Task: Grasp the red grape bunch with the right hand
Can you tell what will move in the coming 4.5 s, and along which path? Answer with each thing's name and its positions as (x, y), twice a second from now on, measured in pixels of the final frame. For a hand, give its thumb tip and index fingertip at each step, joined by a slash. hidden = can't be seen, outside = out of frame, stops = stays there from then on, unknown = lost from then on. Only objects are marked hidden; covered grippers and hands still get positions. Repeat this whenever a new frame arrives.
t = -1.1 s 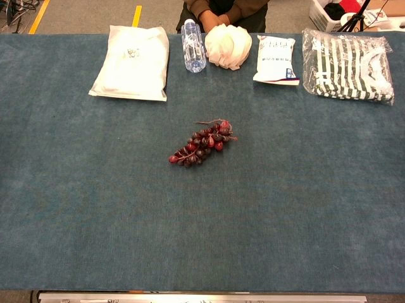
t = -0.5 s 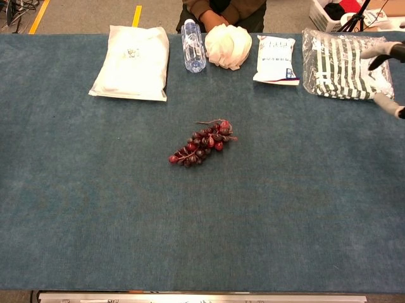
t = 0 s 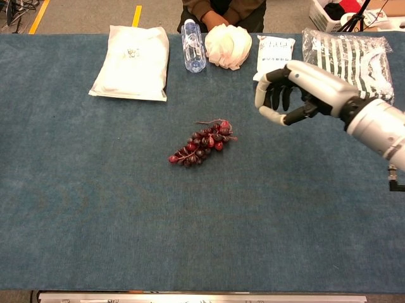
white five-fingered robot hand: (261, 110)/(258, 105) (199, 118)/(199, 115) (178, 130)/(178, 127) (176, 134)/(176, 131) (180, 136)/(181, 133) (180, 134)/(181, 131) (191, 136)/(192, 133) (190, 135)/(191, 132) (261, 105)/(261, 100) outside
human hand on the left: (223, 22)/(223, 28) (224, 21)/(225, 28) (223, 20)/(225, 27) (222, 19)/(225, 26) (222, 18)/(225, 26) (188, 28)/(184, 31) outside outside outside outside
human hand on the right: outside outside (213, 6)/(213, 11) (210, 4)/(210, 10) (208, 3)/(208, 9) (206, 6)/(205, 12) (204, 8)/(202, 14) (204, 13)/(203, 19) (202, 11)/(201, 18) (196, 11)/(194, 17)

